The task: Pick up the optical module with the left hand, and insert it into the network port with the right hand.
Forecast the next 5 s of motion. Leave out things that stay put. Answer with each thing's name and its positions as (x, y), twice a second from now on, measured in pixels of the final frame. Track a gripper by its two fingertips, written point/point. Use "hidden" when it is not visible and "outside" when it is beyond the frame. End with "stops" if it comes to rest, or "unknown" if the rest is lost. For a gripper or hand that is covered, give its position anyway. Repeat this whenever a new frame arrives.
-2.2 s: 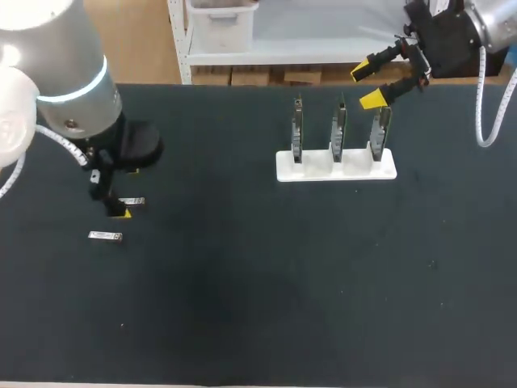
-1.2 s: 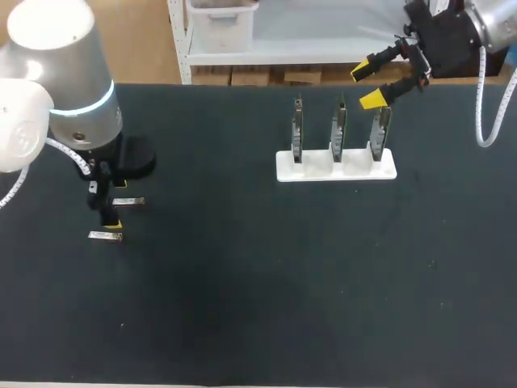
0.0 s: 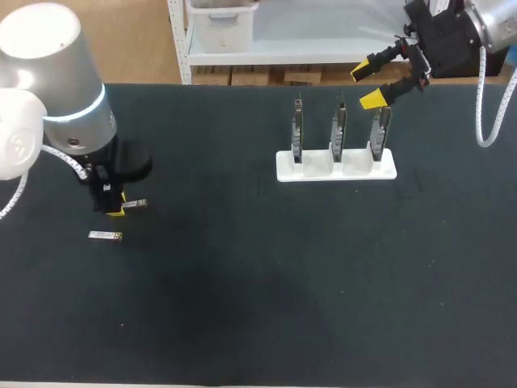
small silver optical module: (131, 205) (155, 166) (180, 117) (220, 64) (275, 41) (317, 46) (341, 53) (349, 62) (349, 68) (350, 74) (348, 78)
robot's left gripper: (119, 204)/(118, 215) (129, 192)/(129, 197) (171, 121)/(171, 127) (211, 69)/(212, 75) (273, 51)/(274, 56) (319, 54)/(319, 60) (341, 65)/(341, 70) (347, 74)/(348, 79) (346, 79)/(348, 84) (347, 86)/(348, 91) (346, 90)/(347, 94)

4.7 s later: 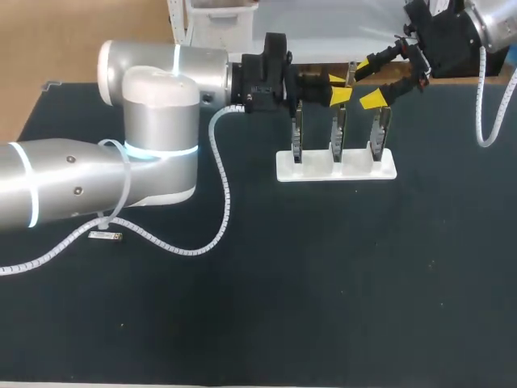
robot's right gripper: (362, 104)/(354, 79) (362, 104)/(354, 79) (362, 104)/(354, 79) (362, 104)/(354, 79) (362, 104)/(354, 79) (362, 101)/(355, 75) (361, 95)/(352, 68) (355, 94)/(346, 67) (353, 93)/(343, 66) (350, 83)/(346, 74) (352, 77)/(351, 73)

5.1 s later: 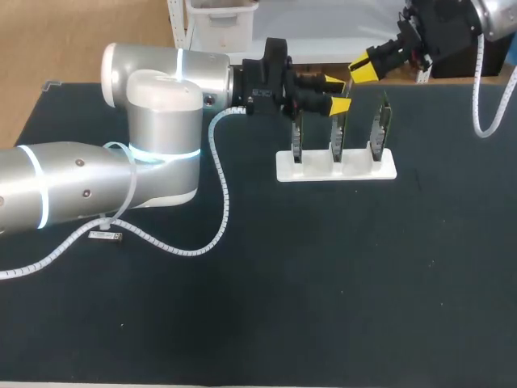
small silver optical module: (351, 83) (351, 84) (351, 84) (351, 84) (352, 84) (352, 84) (350, 86) (347, 88) (344, 91) stops
robot's left gripper: (343, 90)/(348, 103) (334, 81)/(343, 110) (331, 89)/(338, 123) (328, 96)/(335, 127) (324, 96)/(331, 127) stops
robot's right gripper: (353, 77)/(352, 73) (354, 78)/(352, 73) (354, 78)/(353, 73) (355, 78)/(353, 74) (355, 77)/(353, 73) (355, 77)/(354, 73) (351, 79)/(349, 74) (347, 82)/(345, 77) (344, 85)/(343, 81) stops

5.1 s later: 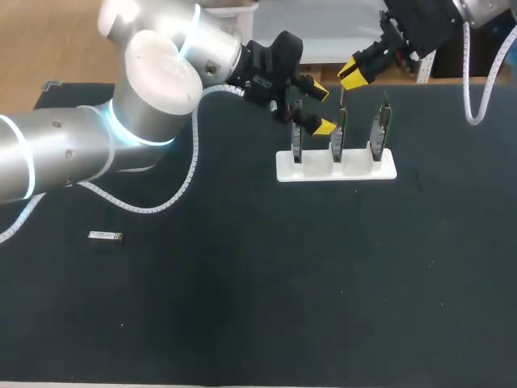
small silver optical module: (343, 91) (342, 90) (342, 91) (341, 94) (341, 96) (342, 97) (343, 99) (342, 105) (341, 111) stops
robot's right gripper: (344, 85)/(342, 80) (343, 84)/(341, 80) (342, 85)/(340, 80) (342, 89)/(341, 85) (342, 89)/(337, 75) (344, 78)/(338, 63) (341, 79)/(340, 79) (340, 89)/(340, 89) (340, 99)/(340, 99) (341, 101)/(341, 101) (343, 80)/(343, 80)

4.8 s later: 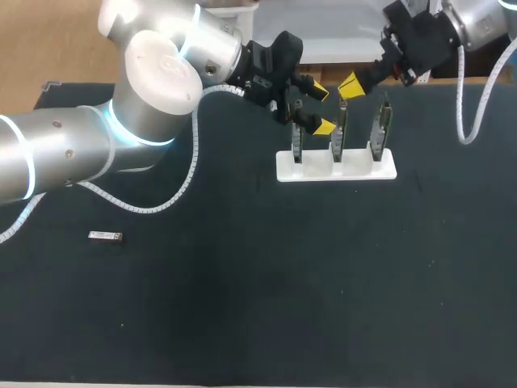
robot's left gripper: (325, 98)/(331, 129) (325, 98)/(331, 129) (325, 98)/(331, 129) (325, 98)/(331, 129) (325, 98)/(331, 129) (325, 98)/(331, 129) (324, 80)/(330, 113) (277, 65)/(278, 104) (186, 113)/(186, 154) (121, 166)/(111, 210) (95, 201)/(84, 246)
robot's right gripper: (341, 94)/(341, 94) (371, 75)/(371, 75) (412, 80)/(412, 80) (411, 91)/(411, 90) (408, 92)/(408, 92) (410, 100)/(404, 89) (414, 108)/(401, 82) stops

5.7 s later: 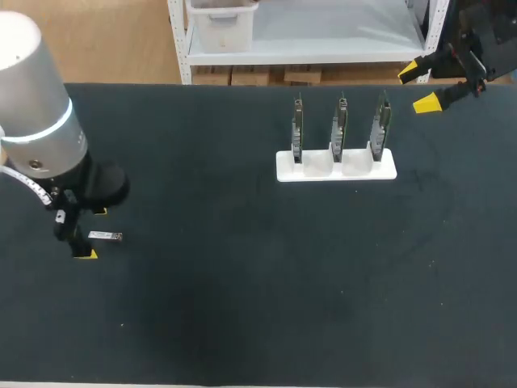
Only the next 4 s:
small silver optical module: (105, 236) (105, 236) (105, 236) (105, 237) (106, 240) (123, 203) (151, 135) (205, 66) (245, 41)
robot's left gripper: (100, 214)/(90, 255) (102, 219)/(93, 260) (99, 222)/(91, 262) (100, 223)/(92, 263) (96, 236)/(93, 253) (104, 227)/(104, 233) (136, 144)/(138, 150) (194, 70)/(196, 75) (261, 41)/(263, 46)

